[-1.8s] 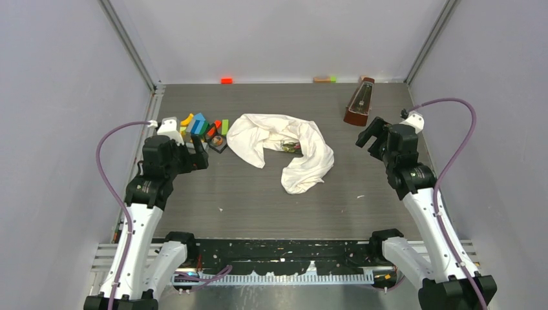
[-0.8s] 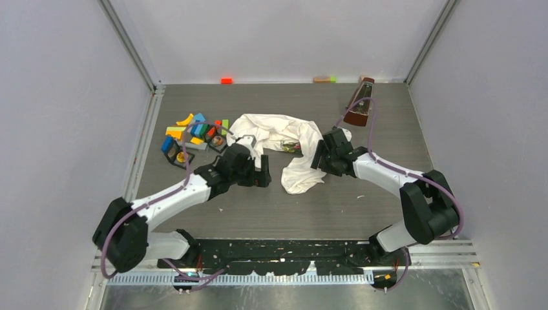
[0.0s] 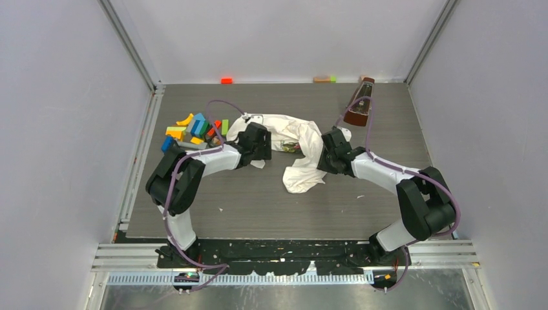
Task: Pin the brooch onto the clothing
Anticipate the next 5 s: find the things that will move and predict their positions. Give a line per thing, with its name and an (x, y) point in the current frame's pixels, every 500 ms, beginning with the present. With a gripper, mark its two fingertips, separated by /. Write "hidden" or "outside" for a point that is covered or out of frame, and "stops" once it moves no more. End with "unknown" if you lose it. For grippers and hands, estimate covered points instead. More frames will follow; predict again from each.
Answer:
white floral T-shirt: (286, 146) (294, 143) (312, 141) (306, 173) (301, 176) stops
robot's left gripper: (251, 152)/(267, 152) (254, 140)/(255, 140) (219, 111)/(220, 111) (237, 179)/(237, 180) (235, 181)/(236, 181) (234, 180)/(235, 180) (233, 188)/(234, 188) (231, 200)/(240, 201) (220, 203)/(234, 202) (222, 205)/(229, 204) (222, 194)/(223, 194)
robot's right gripper: (320, 166)/(325, 167) (337, 151)/(337, 151) (393, 116)/(393, 116) (333, 153)/(355, 157) (294, 189)/(309, 189) (284, 205)/(298, 204) (296, 203)/(297, 203) (304, 190)/(305, 190) (304, 190)/(305, 190) (305, 189)/(306, 189) (318, 175)/(319, 175)

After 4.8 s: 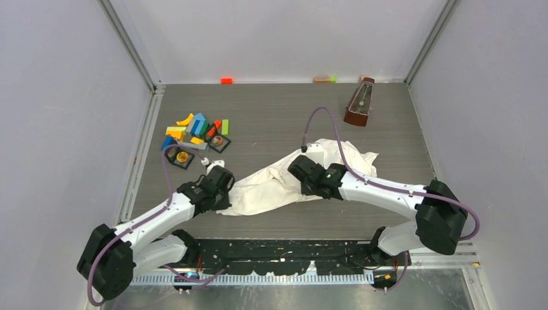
white floral T-shirt: (300, 178) (300, 173) (291, 132) (320, 129) (316, 166) (298, 177) (290, 180) stops
robot's left gripper: (225, 203)/(226, 203) (214, 168)/(215, 168) (185, 108)/(186, 108) (132, 82)/(133, 82) (167, 80)/(168, 80) (228, 79)/(241, 81) (225, 90)/(250, 93) (222, 148)/(246, 148) (202, 150)/(228, 152) (193, 158)/(220, 160) (190, 159)/(218, 161)
robot's right gripper: (308, 186)/(309, 186) (336, 146)/(337, 146) (386, 66)/(388, 66) (502, 40)/(504, 39) (490, 31)/(491, 30) (372, 46)/(383, 47) (363, 77)/(387, 83) (358, 128)/(380, 139) (375, 148)/(393, 162) (373, 166)/(386, 177) (369, 170)/(380, 179)

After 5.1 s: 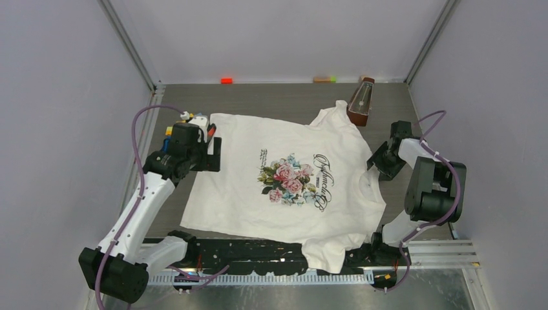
white floral T-shirt: (289, 181) (289, 181) (292, 180) (303, 180) stops
robot's left gripper: (190, 160)/(218, 162) (190, 161)/(218, 163) (189, 161)/(217, 163) (189, 161)/(217, 163) (189, 160)/(217, 161) (178, 172)/(203, 161) (176, 174)/(192, 160) (175, 164)/(189, 151) stops
robot's right gripper: (370, 170)/(381, 179) (377, 171)/(378, 172) (382, 169)/(382, 169) (399, 171)/(399, 171) (395, 160)/(409, 168) (363, 140)/(379, 149) (341, 141)/(353, 147) (338, 142)/(349, 147) stops

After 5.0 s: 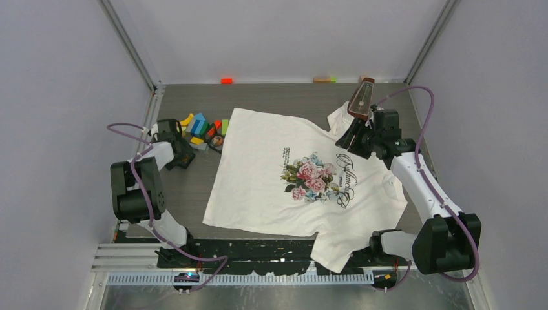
round gold brooch: hidden hidden hidden (184, 158) (184, 158) (184, 158) hidden hidden hidden (348, 209) (348, 209)
robot's left gripper: (173, 164)/(186, 153) (176, 166)/(187, 156) (176, 163)/(184, 157) (172, 164)/(184, 154) (175, 164)/(186, 155) (176, 164)/(184, 157) (180, 166)/(188, 160) (219, 161)/(228, 157) (256, 179)/(263, 179) (259, 176)/(269, 178) (237, 169)/(258, 169)
robot's right gripper: (337, 144)/(348, 149) (337, 145)/(348, 150) (337, 145)/(348, 151) (337, 145)/(348, 151) (337, 145)/(348, 151) (337, 145)/(348, 151) (335, 146)/(346, 151) (310, 155)/(320, 159) (295, 158)/(303, 163) (302, 171)/(313, 175) (334, 190)/(347, 194)

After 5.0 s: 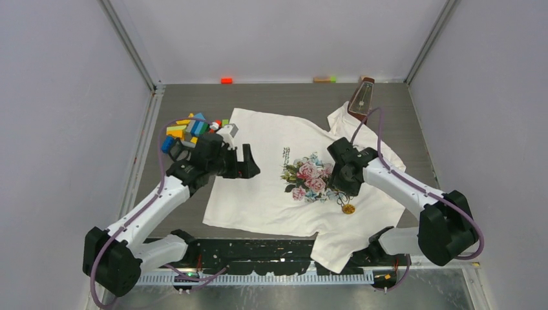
round gold brooch: (348, 209) (348, 210) (348, 210) (342, 205) (332, 198) (313, 184) (285, 166) (276, 164) (276, 163) (277, 163) (267, 161)
robot's left gripper: (238, 169)/(259, 170) (222, 164)/(243, 163) (218, 168)/(240, 167) (216, 167)/(238, 167) (219, 169)/(241, 168) (249, 184)/(264, 180) (263, 173)/(273, 169) (265, 171)/(273, 168) (270, 165)/(273, 164) (273, 163)/(273, 163) (265, 162)/(265, 162)
robot's right gripper: (334, 189)/(346, 194) (347, 206)/(361, 210) (342, 207)/(355, 211) (339, 207)/(352, 211) (335, 203)/(345, 207) (310, 182)/(320, 186) (280, 161)/(289, 165) (271, 159)/(280, 165) (269, 159)/(278, 164) (269, 158)/(280, 164) (278, 154)/(287, 157)

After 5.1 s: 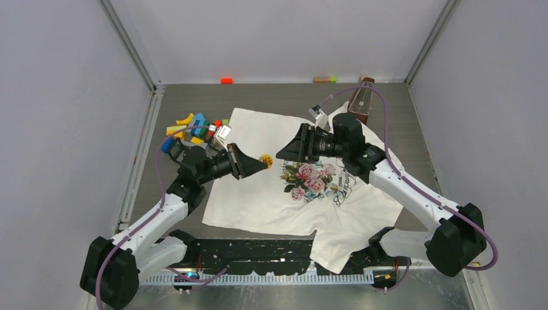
round gold brooch: (266, 160) (267, 171) hidden hidden hidden hidden hidden hidden (240, 171) (238, 167) (237, 165)
robot's left gripper: (266, 164)/(266, 164) (268, 174)/(268, 174) (267, 174)/(268, 175) (249, 163)/(258, 157) (248, 180)/(257, 163) (250, 181)/(255, 169) (252, 178)/(254, 173) (250, 175)/(250, 174) (236, 165)/(236, 165) (235, 161)/(235, 160) (233, 159)/(233, 159)
robot's right gripper: (277, 155)/(285, 157) (270, 166)/(273, 166) (270, 171)/(270, 171) (276, 171)/(276, 171) (266, 172)/(266, 172) (260, 176)/(260, 176) (256, 177)/(256, 177) (254, 184)/(257, 172) (266, 163)/(277, 152) (244, 169)/(248, 167) (240, 167)/(242, 166)

